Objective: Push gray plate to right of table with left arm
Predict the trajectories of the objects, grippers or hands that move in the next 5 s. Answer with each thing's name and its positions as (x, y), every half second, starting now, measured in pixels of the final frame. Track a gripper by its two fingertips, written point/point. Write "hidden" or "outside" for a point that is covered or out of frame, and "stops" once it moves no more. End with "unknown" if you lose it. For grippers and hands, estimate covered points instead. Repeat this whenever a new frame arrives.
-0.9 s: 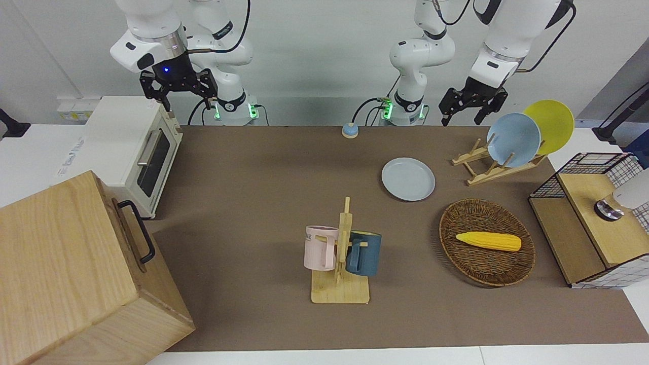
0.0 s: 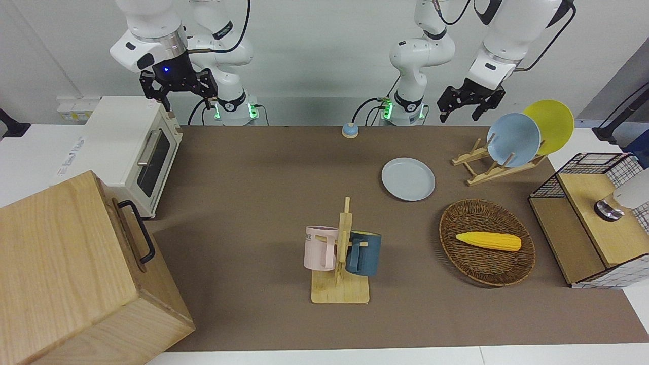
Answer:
gray plate: (409, 179) (409, 179) (409, 179) (409, 179) (409, 179) (407, 180) (399, 181) (379, 181) (356, 181) (333, 181) (311, 181)
robot's left gripper: (443, 120)/(473, 118) (433, 143)/(459, 140) (426, 157)/(450, 153) (421, 172)/(443, 169) (420, 176)/(440, 173) (425, 177)/(431, 176) (426, 176)/(427, 176) (405, 176)/(406, 176) (378, 176)/(379, 176) (357, 176)/(357, 176) (335, 174)/(335, 174)

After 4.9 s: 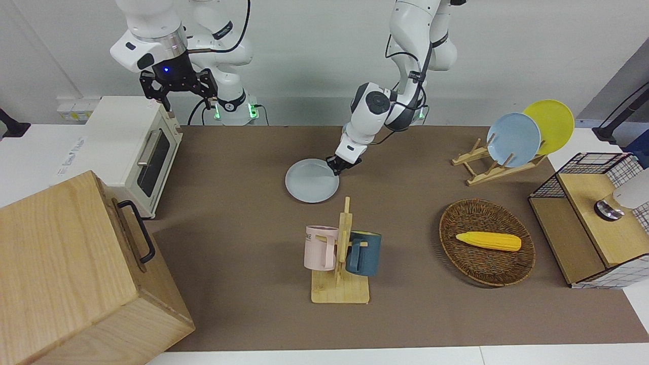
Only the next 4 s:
gray plate: (312, 180) (304, 181) (296, 181) stops
robot's left gripper: (336, 174)/(337, 174) (322, 175)/(323, 175) (312, 177)/(326, 175) (318, 173)/(341, 170) (361, 171)/(385, 167) (397, 167)/(422, 161) (425, 155)/(452, 148) (453, 133)/(482, 127) (452, 126)/(483, 120)

